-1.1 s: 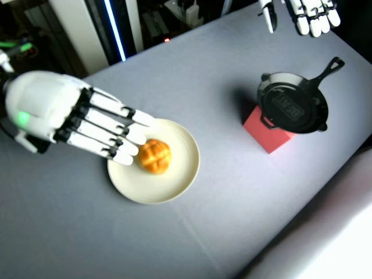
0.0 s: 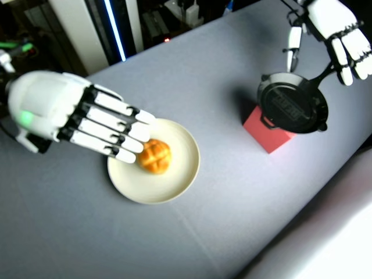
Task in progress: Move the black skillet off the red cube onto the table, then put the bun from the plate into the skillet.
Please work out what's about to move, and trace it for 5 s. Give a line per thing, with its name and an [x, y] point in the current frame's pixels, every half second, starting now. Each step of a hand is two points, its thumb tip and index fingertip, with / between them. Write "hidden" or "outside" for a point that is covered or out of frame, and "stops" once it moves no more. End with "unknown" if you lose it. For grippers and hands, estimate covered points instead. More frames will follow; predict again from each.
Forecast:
black skillet: [296, 101] [296, 101] [295, 100] [294, 93] [283, 62] [234, 48] [224, 66] [219, 82] [220, 90] stops
golden bun: [155, 156] [155, 156] [155, 156] [155, 156] [155, 156] [155, 156] [155, 156] [155, 156] [155, 156] [155, 156] [168, 134]
left robot hand: [127, 114]/[155, 121] [126, 117]/[152, 124] [126, 119]/[150, 126] [126, 118]/[150, 126] [126, 118]/[150, 126] [126, 118]/[150, 126] [126, 118]/[150, 126] [126, 118]/[150, 126] [126, 119]/[150, 126] [133, 131]/[162, 132] [152, 117]/[180, 116]
right robot hand: [290, 71]/[348, 84] [298, 81]/[335, 102] [303, 81]/[323, 96] [303, 72]/[319, 83] [297, 48]/[313, 58] [266, 35]/[271, 50] [251, 52]/[256, 65] [245, 61]/[255, 70] [241, 60]/[253, 71] [244, 41]/[273, 55] [242, 39]/[273, 52]

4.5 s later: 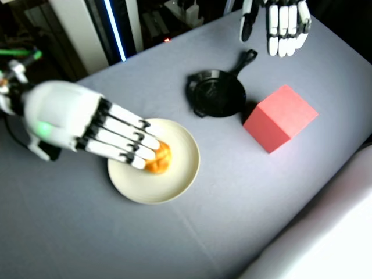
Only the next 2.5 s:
golden bun: [155, 156] [168, 134] [182, 112] [209, 81] [210, 88] [210, 88]
left robot hand: [133, 131]/[162, 132] [152, 117]/[180, 116] [172, 104]/[198, 101] [202, 80]/[229, 74] [214, 73]/[246, 63] [186, 81]/[219, 77]
right robot hand: [244, 41]/[273, 55] [242, 39]/[273, 52] [241, 38]/[273, 49] [239, 33]/[275, 45] [242, 27]/[279, 44] [242, 26]/[281, 41]

